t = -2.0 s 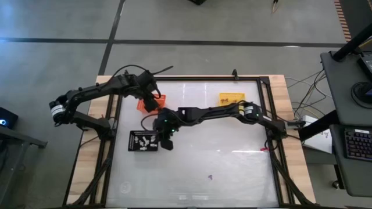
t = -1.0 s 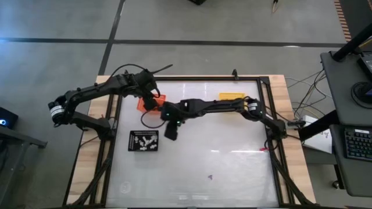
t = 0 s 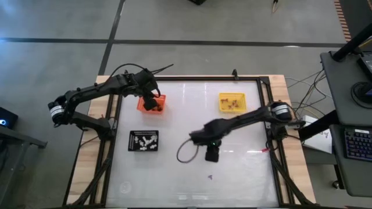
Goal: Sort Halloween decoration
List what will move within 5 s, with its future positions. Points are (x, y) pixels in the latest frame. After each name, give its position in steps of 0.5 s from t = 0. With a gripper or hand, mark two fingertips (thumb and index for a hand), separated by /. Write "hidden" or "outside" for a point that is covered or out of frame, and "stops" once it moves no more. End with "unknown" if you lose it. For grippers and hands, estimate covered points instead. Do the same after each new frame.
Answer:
robot's right gripper: (213, 149)/(213, 145) (216, 167)/(216, 162) (210, 173)/(210, 169) (212, 178)/(211, 173) (211, 177)/(211, 173) (210, 178)/(210, 176) (212, 180)/(212, 180) (217, 160)/(217, 159) (226, 127)/(226, 127) (233, 103)/(233, 103) (235, 101)/(235, 101)

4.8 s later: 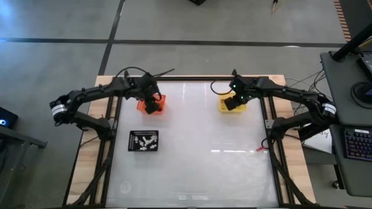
robot's left gripper: (153, 95)/(154, 99) (151, 96)/(153, 100) (154, 90)/(156, 94) (150, 91)/(152, 95) (144, 91)/(146, 94) (142, 91)/(144, 94) stops
robot's right gripper: (234, 102)/(235, 102) (235, 101)/(236, 101) (236, 103)/(239, 102) (224, 93)/(225, 92) (214, 106)/(214, 104) (220, 118)/(220, 116) (228, 118)/(228, 116) (232, 111)/(233, 109) (234, 107)/(235, 105) (241, 99)/(243, 98) (239, 103)/(240, 101)

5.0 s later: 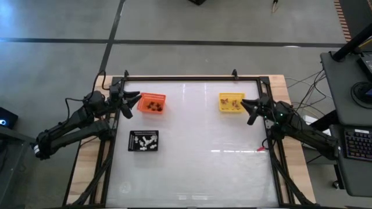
robot's left gripper: (141, 93)/(142, 96) (141, 93)/(142, 96) (141, 93)/(142, 96) (141, 93)/(142, 96) (141, 93)/(143, 96) (142, 94)/(144, 97) (145, 99)/(146, 102) stops

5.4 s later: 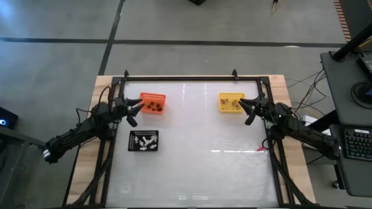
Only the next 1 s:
gloved human hand: outside (368, 181)/(359, 176) (368, 173)/(357, 167)

